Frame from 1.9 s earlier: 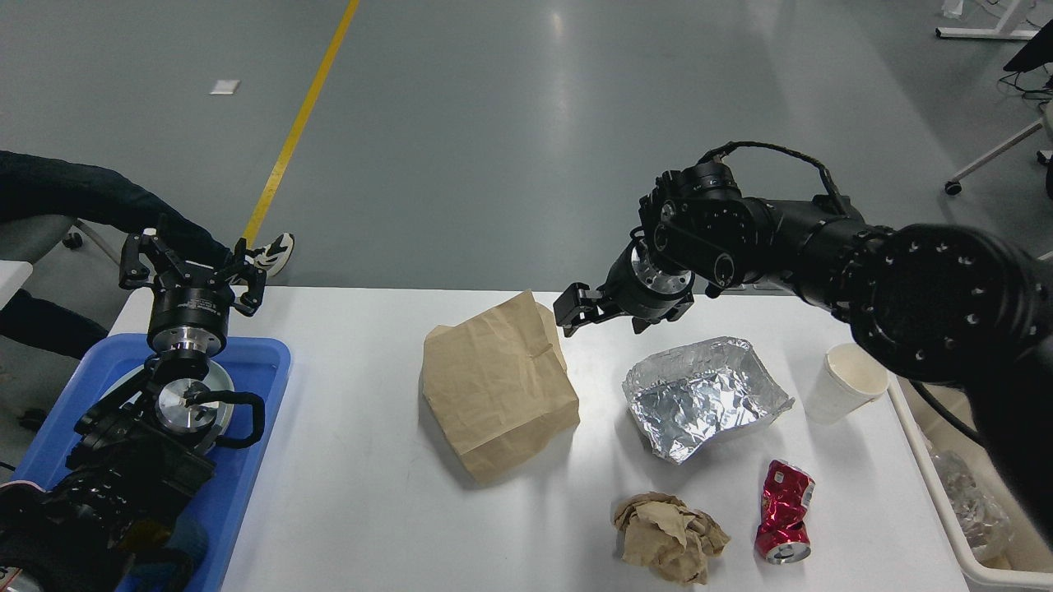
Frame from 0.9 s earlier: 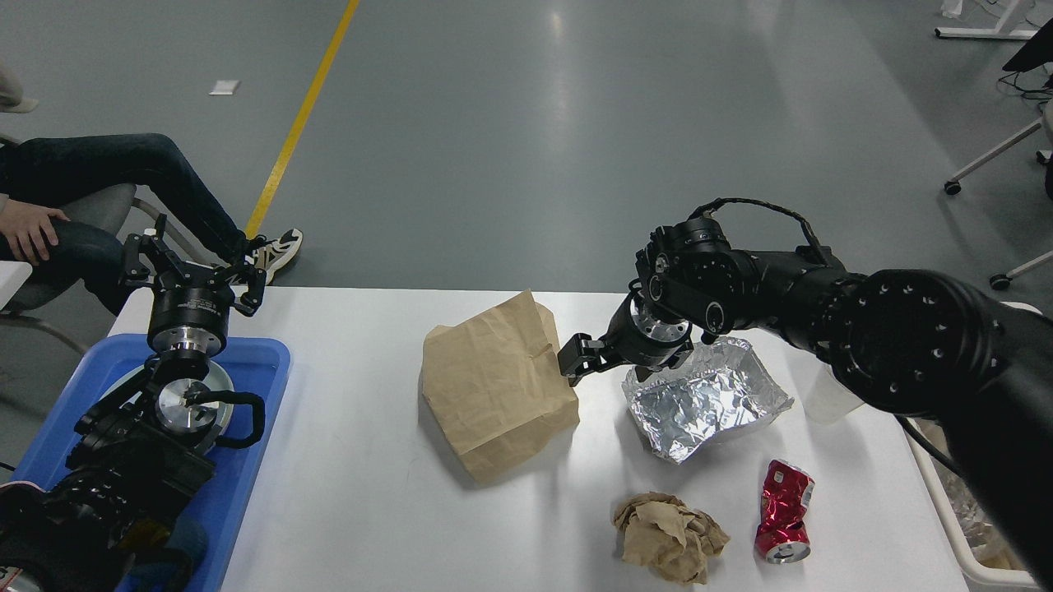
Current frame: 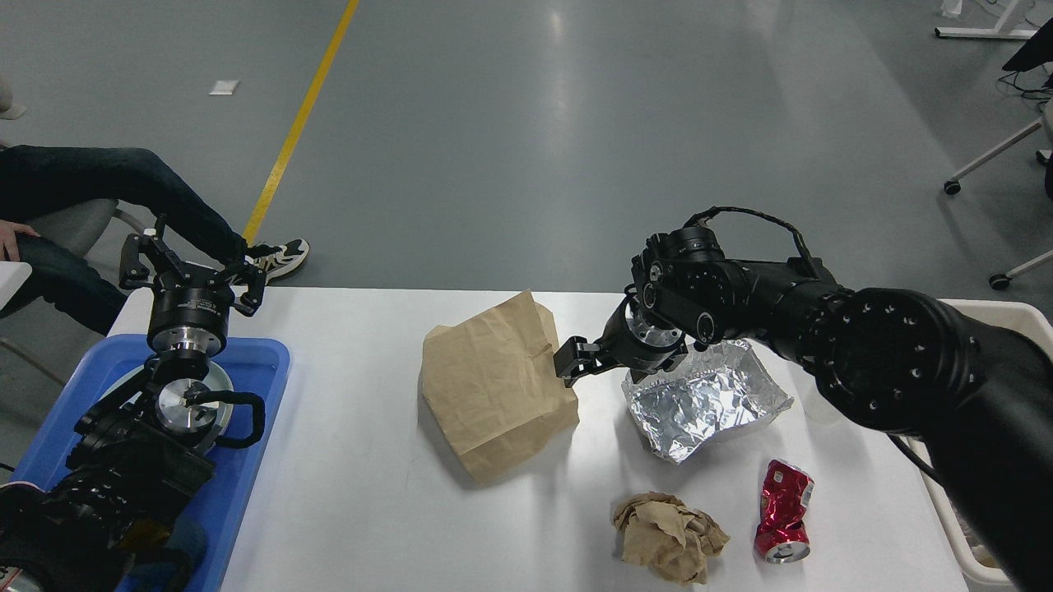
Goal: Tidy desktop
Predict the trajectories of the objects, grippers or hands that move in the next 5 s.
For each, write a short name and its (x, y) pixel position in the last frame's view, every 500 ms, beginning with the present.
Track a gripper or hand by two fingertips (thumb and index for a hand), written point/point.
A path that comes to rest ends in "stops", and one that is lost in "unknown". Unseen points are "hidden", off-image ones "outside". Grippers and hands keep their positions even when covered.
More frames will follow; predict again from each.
brown paper bag: (498, 386) (498, 386) (498, 386) (498, 386) (498, 386) (498, 386) (501, 386) (505, 385) (510, 384) (504, 377) (571, 232)
seated person's hand: (38, 232)/(18, 258) (18, 242)/(5, 243) (54, 226)/(41, 251) (74, 221)/(65, 247) stops
robot's right gripper: (566, 381)/(627, 377) (556, 379)/(617, 374) (548, 359)/(610, 353) (540, 332)/(603, 324) (547, 349)/(609, 341) (547, 348)/(608, 341) (546, 364)/(607, 358) (555, 383)/(606, 379) (573, 386)/(582, 385) (556, 384)/(556, 384) (623, 220)/(623, 220)

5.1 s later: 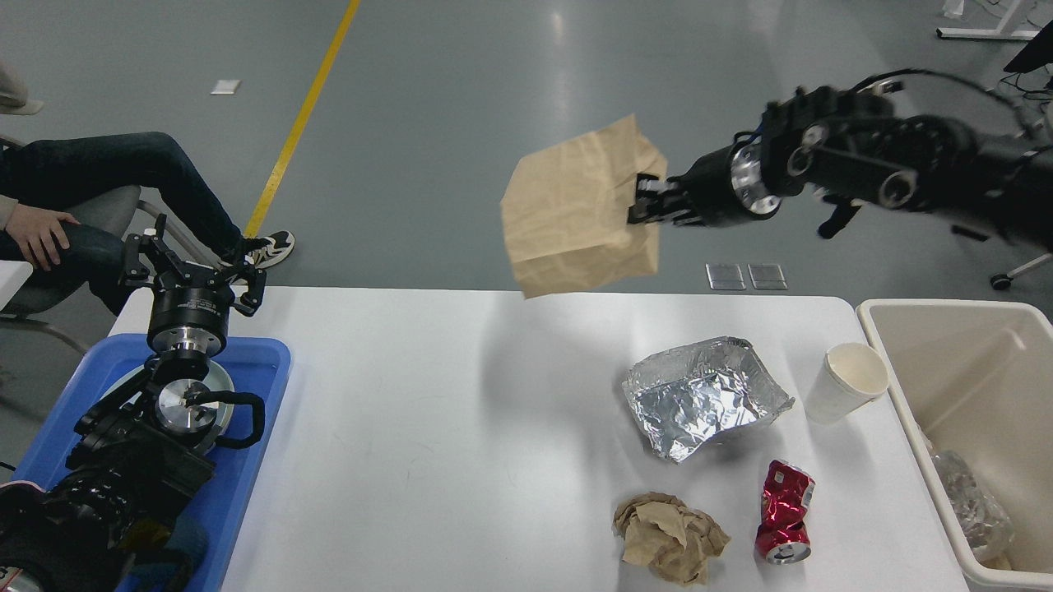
brown paper bag: (582, 209) (906, 241) (1003, 387) (954, 460) stops
white paper cup: (844, 383) (844, 383) (844, 383) (844, 383) (844, 383) (844, 383) (844, 383) (844, 383) (847, 379) (844, 314) (838, 178)
robot's right gripper: (662, 190)/(662, 190) (937, 255)/(937, 255) (1046, 365)/outside (959, 322)/(1032, 351) (800, 306)/(879, 301) (828, 357)/(901, 360) (853, 367)/(924, 371) (866, 369)/(921, 374) (880, 387)/(880, 387) (864, 333)/(864, 333) (860, 167)/(860, 167)

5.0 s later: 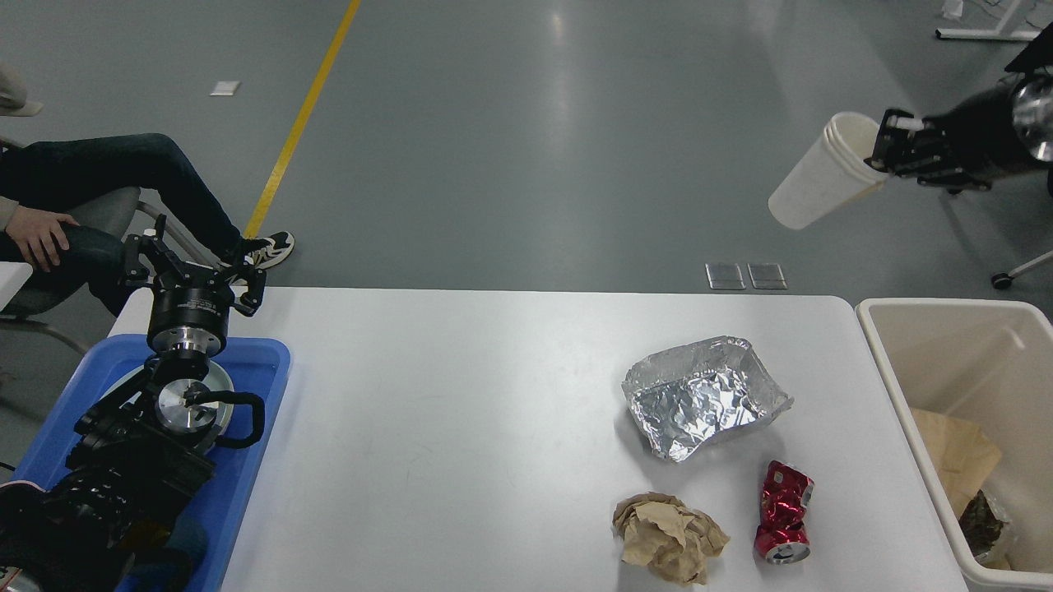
white paper cup: (828, 171) (981, 279) (959, 507) hidden hidden hidden hidden hidden hidden hidden hidden
aluminium foil tray: (704, 396) (704, 396) (704, 396) (704, 396) (704, 396) (704, 396) (703, 396) (696, 394) (683, 386) (759, 258) (985, 316)
seated person's hand: (77, 222)/(67, 247) (59, 222)/(69, 250) (38, 126)/(55, 135) (56, 129)/(69, 132) (114, 140)/(127, 141) (128, 145)/(140, 146) outside outside outside outside outside
robot's right gripper: (859, 175)/(859, 175) (1015, 281)/(1015, 281) (1024, 422)/outside (873, 332)/(932, 369) (686, 327)/(755, 348) (675, 409)/(726, 437) (697, 411)/(738, 434) (716, 421)/(721, 424) (717, 397)/(717, 397) (789, 222)/(789, 222) (1023, 313)/(1023, 313)

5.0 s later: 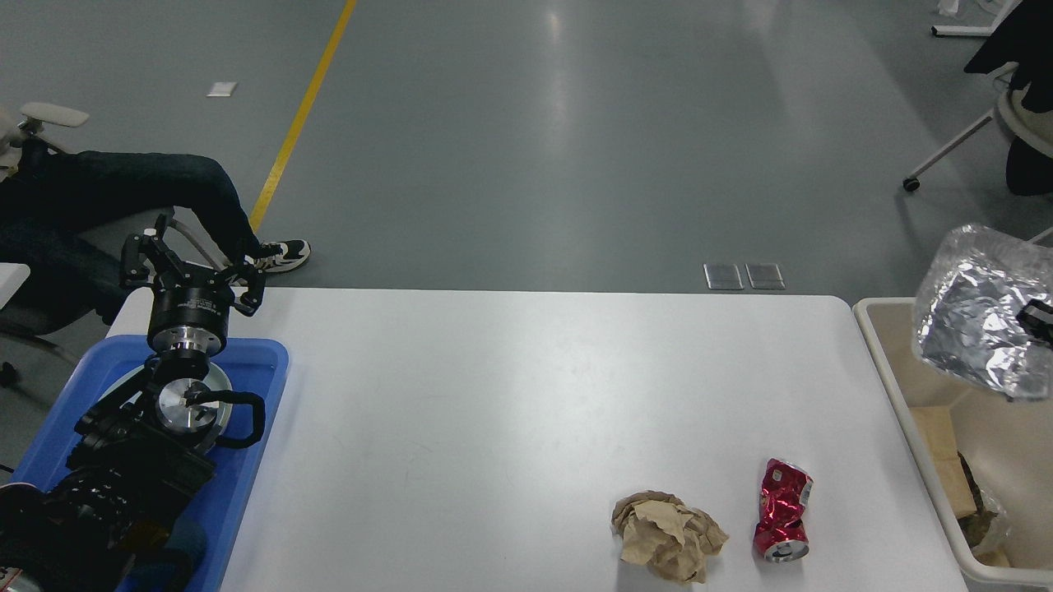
aluminium foil tray: (986, 312) (979, 476) (966, 507) stops
crushed red can: (785, 511) (785, 511) (785, 511) (785, 511) (785, 511) (785, 511) (783, 513) (783, 515) (767, 486) (776, 428) (806, 249)
robot's right gripper: (1020, 308)/(1020, 308) (1043, 401)/outside (873, 289)/(940, 314) (735, 265)/(817, 274) (739, 460)/(814, 472) (745, 498)/(813, 510) (753, 501)/(807, 511) (773, 497)/(788, 500) (782, 468)/(782, 468) (792, 427)/(792, 427) (831, 211)/(831, 211)

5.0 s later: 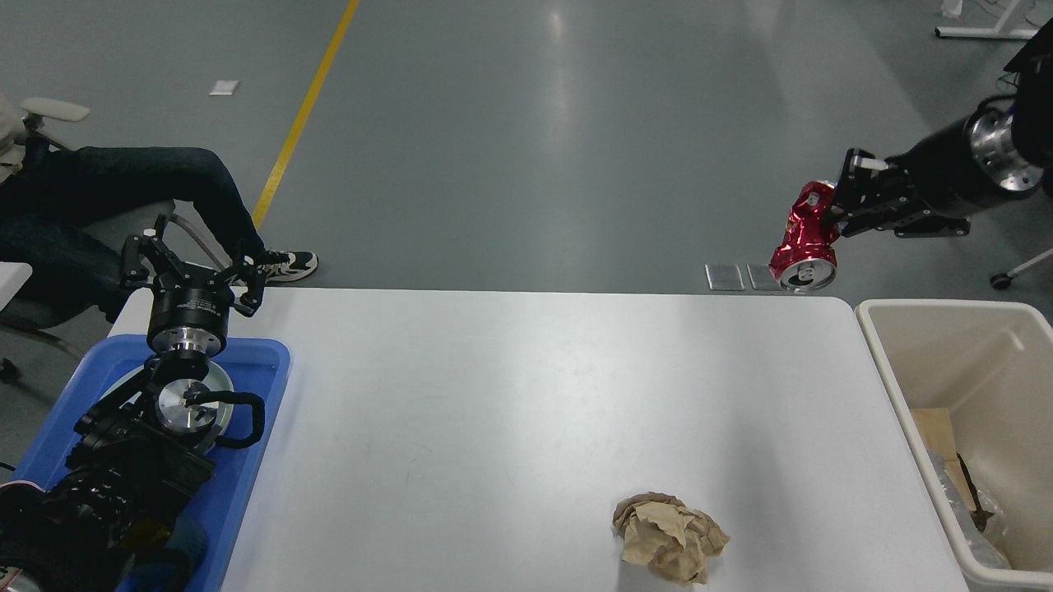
crushed red can: (808, 237) (958, 315) (988, 387) (976, 462) (966, 520) stops
crumpled brown paper ball: (670, 536) (670, 536) (670, 536) (670, 536) (670, 536) (669, 535) (656, 517) (672, 427) (759, 330) (904, 324) (1026, 346)
robot's right gripper: (833, 202)/(833, 202) (985, 270)/(985, 270) (1018, 393)/outside (839, 338)/(911, 351) (678, 404)/(754, 400) (631, 528)/(699, 520) (627, 522)/(664, 519) (661, 473)/(661, 473) (734, 267)/(734, 267) (924, 244)/(924, 244) (991, 339)/outside

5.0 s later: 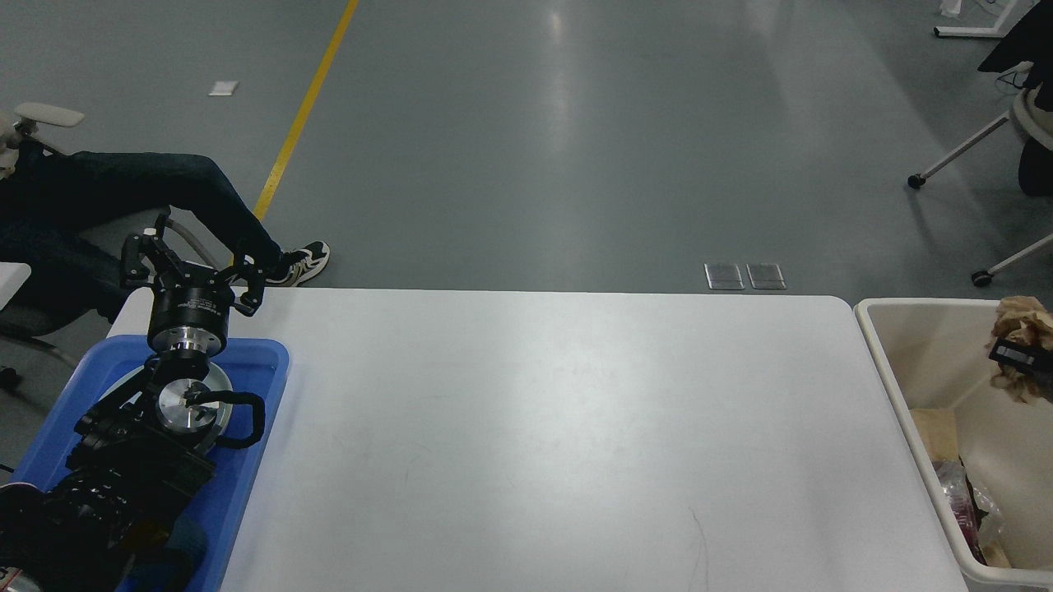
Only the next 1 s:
robot's right gripper: (991, 341)/outside (995, 311)/(1024, 368) (942, 191)/(902, 248)

